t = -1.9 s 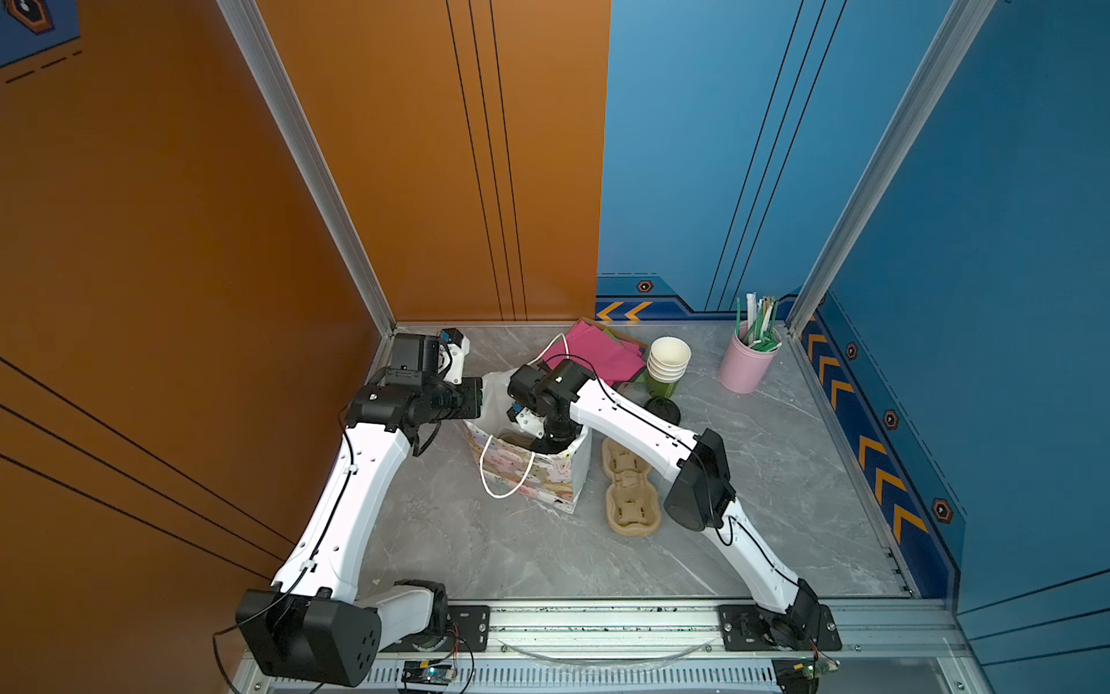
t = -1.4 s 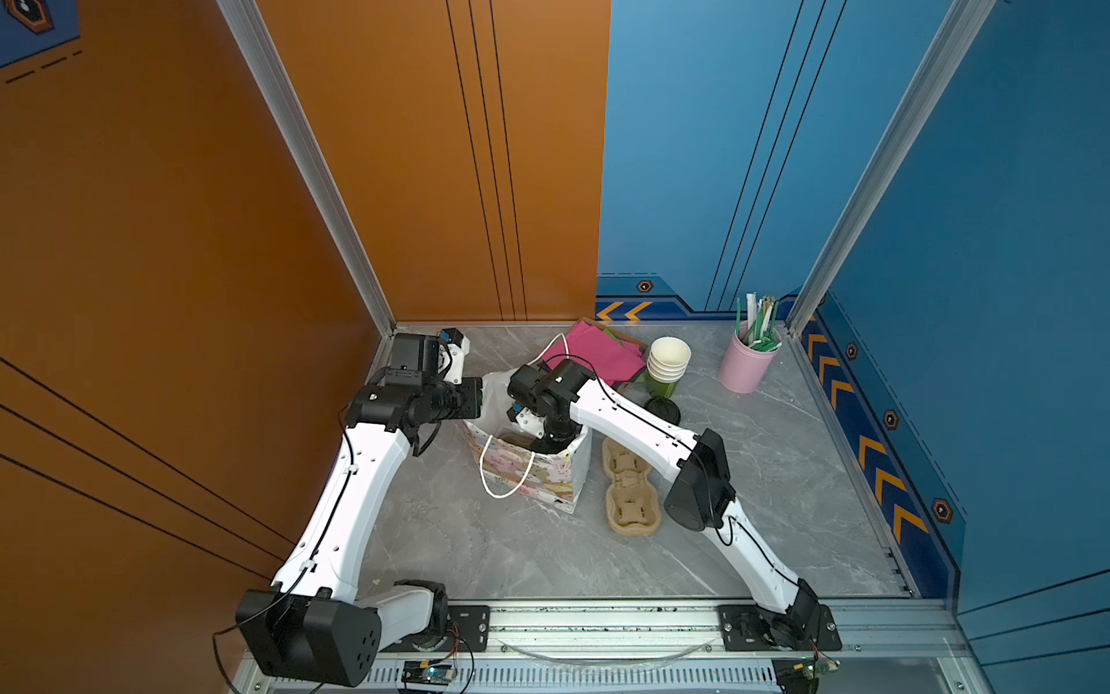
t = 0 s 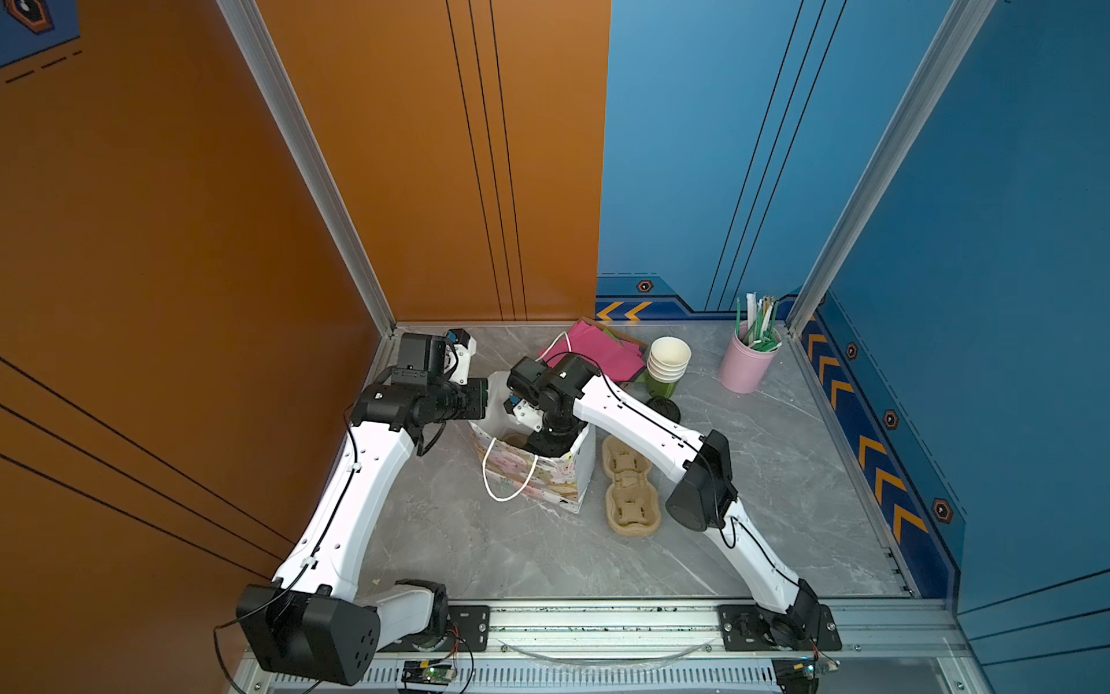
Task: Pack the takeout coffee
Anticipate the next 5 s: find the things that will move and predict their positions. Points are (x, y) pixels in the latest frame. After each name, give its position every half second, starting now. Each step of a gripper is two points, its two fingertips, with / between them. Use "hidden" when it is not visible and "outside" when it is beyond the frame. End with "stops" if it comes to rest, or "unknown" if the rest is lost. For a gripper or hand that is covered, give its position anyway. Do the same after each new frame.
green straw: (741, 331) (741, 331) (741, 331) hidden hidden hidden hidden hidden hidden (741, 326) (736, 302)
robot's left gripper: (488, 393)/(488, 393) (490, 393)/(490, 393) (490, 393)/(490, 393) (486, 395)/(486, 395) (466, 405)/(466, 405) (452, 408)/(477, 407) (439, 407)/(484, 406) stops
robot's right gripper: (538, 473)/(566, 439) (527, 454)/(556, 420) (519, 438)/(549, 403) (517, 395)/(552, 358) (619, 343)/(661, 321) (736, 304)/(770, 307) (725, 302)/(748, 304) (725, 306)/(741, 307) (740, 301)/(741, 301) (747, 283)/(748, 283) (761, 232)/(762, 232)

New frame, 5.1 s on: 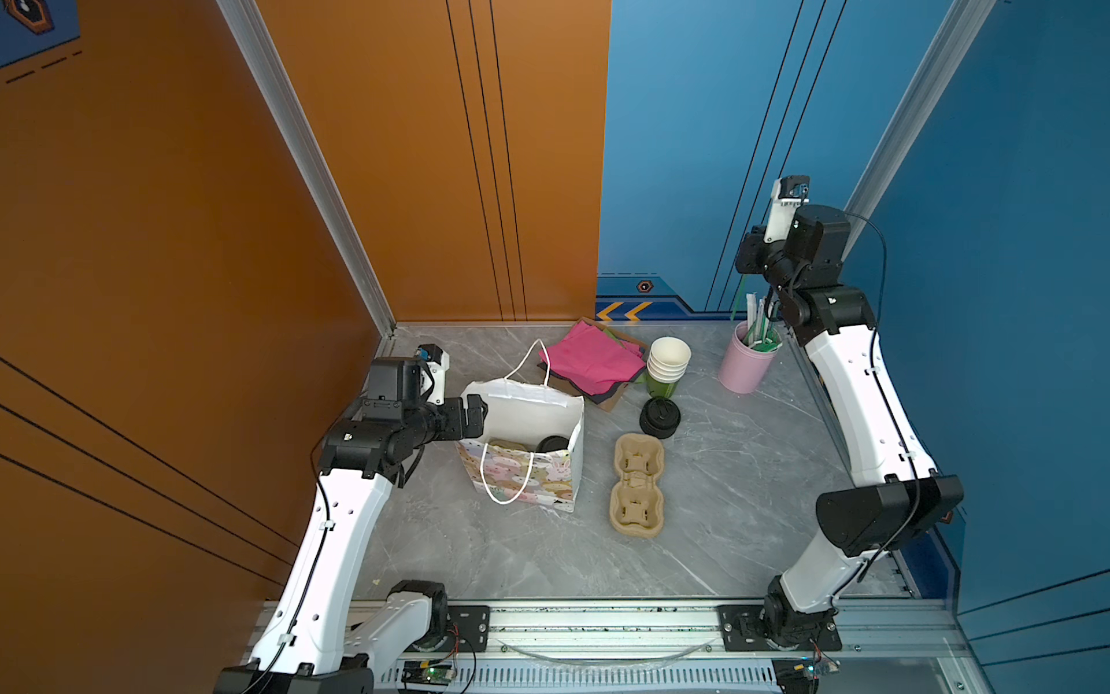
green straw: (735, 297) (655, 339) (574, 381) (509, 421) (501, 443) stops
robot's right gripper: (754, 228)/(755, 228) (661, 220)/(663, 219) (545, 296)/(546, 295) (498, 379)/(499, 379) (487, 410)/(497, 398) (503, 384)/(528, 354) (618, 325)/(651, 313) (592, 372)/(612, 359) (586, 392)/(598, 380) (591, 391)/(596, 386) (589, 381)/(590, 380)

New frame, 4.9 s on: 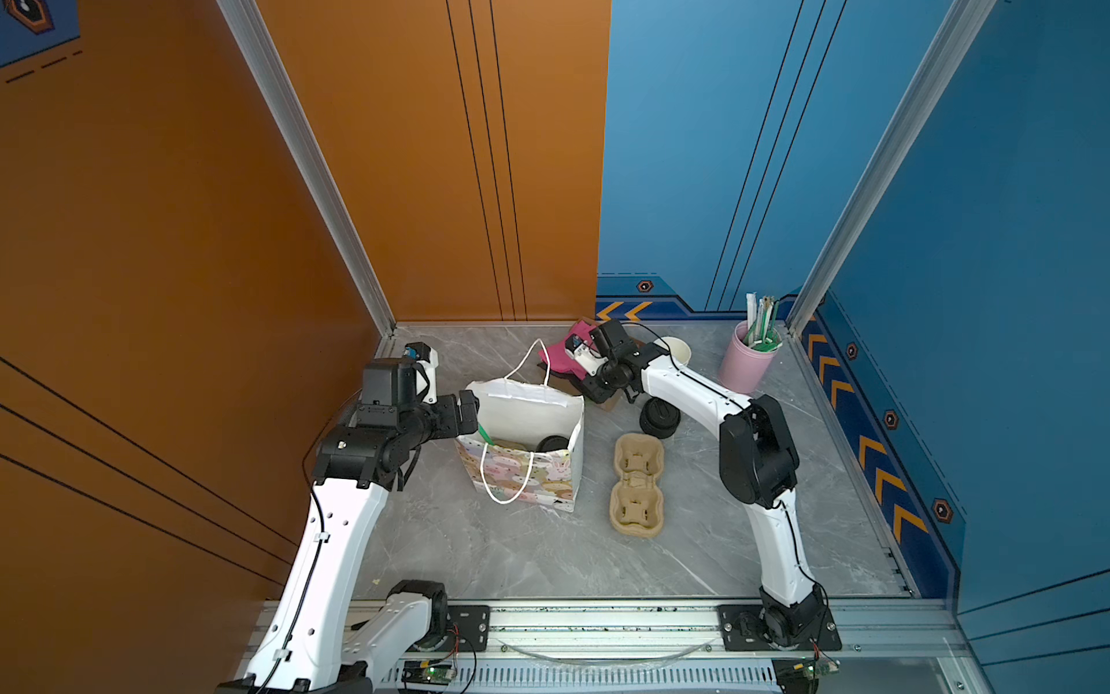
robot's right gripper: (590, 383)/(591, 382) (585, 357)/(586, 356) (595, 376)/(596, 375) (612, 389)/(614, 389) (609, 387)/(625, 383) (587, 387)/(610, 374) (581, 406)/(600, 393) (584, 411)/(598, 399) (592, 401)/(592, 400) (597, 372)/(598, 371) (609, 318)/(610, 317)

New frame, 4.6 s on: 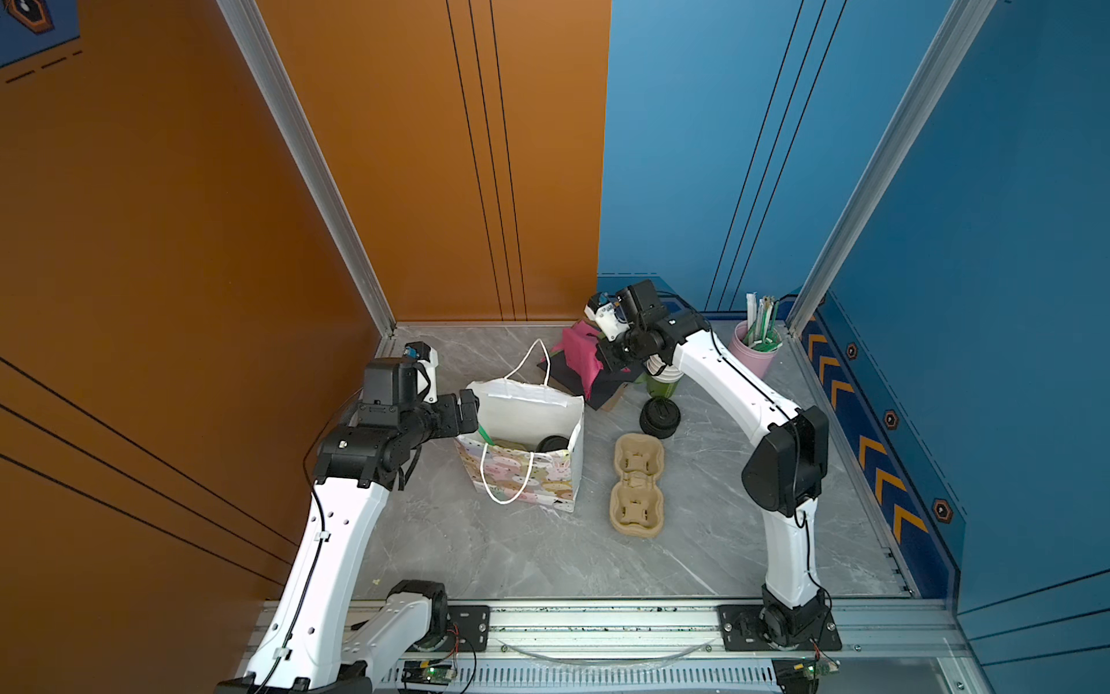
pink napkin: (586, 356) (591, 337) (590, 344) (585, 375) (583, 385) (586, 390) (589, 395) (585, 383) (584, 379) (567, 384) (538, 394)
robot's left gripper: (432, 405)/(479, 400) (425, 381)/(475, 381) (477, 332)/(522, 366) (549, 309)/(576, 364) (576, 328)/(589, 389) (584, 355)/(590, 388) (589, 374)/(589, 374) (582, 367)/(582, 367) (581, 369)/(581, 369) (561, 359)/(570, 381) (484, 353)/(528, 393)
robot's right gripper: (598, 355)/(599, 355) (610, 313)/(611, 313) (621, 320)/(622, 320) (611, 355)/(612, 354) (602, 364)/(603, 362) (591, 355)/(591, 354) (589, 358)/(597, 337) (601, 372)/(618, 322) (590, 368)/(606, 326) (581, 357)/(582, 356) (540, 366)/(540, 364)

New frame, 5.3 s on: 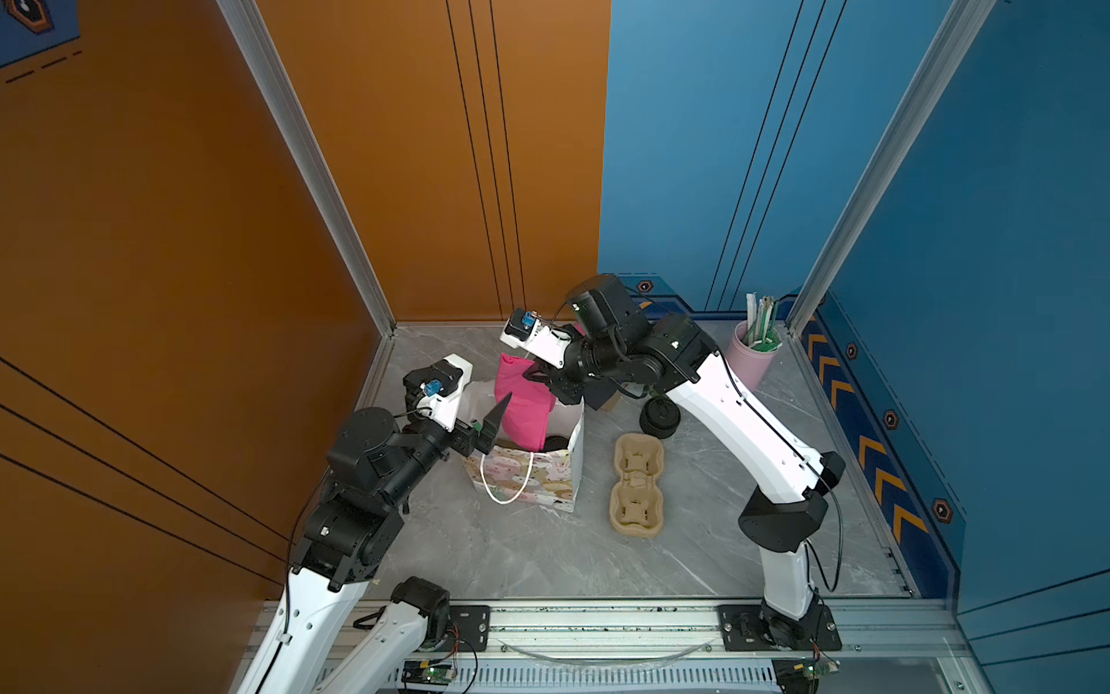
pink napkin: (524, 401) (508, 418) (508, 426) stops
robot's left gripper: (459, 366)/(510, 397) (441, 378)/(495, 400) (435, 378)/(490, 399) (434, 380)/(489, 400) (423, 382)/(479, 397) (399, 383)/(456, 388) (354, 424)/(402, 403) (366, 446)/(408, 422) (385, 436)/(428, 418) (414, 430)/(456, 421) (423, 418)/(465, 412)
robot's right gripper: (526, 376)/(526, 375) (502, 404)/(503, 403) (503, 419)/(506, 414) (503, 431)/(509, 419) (501, 414)/(516, 380) (608, 334)/(645, 302) (735, 363)/(784, 369) (731, 408)/(775, 418) (715, 413)/(757, 416) stops

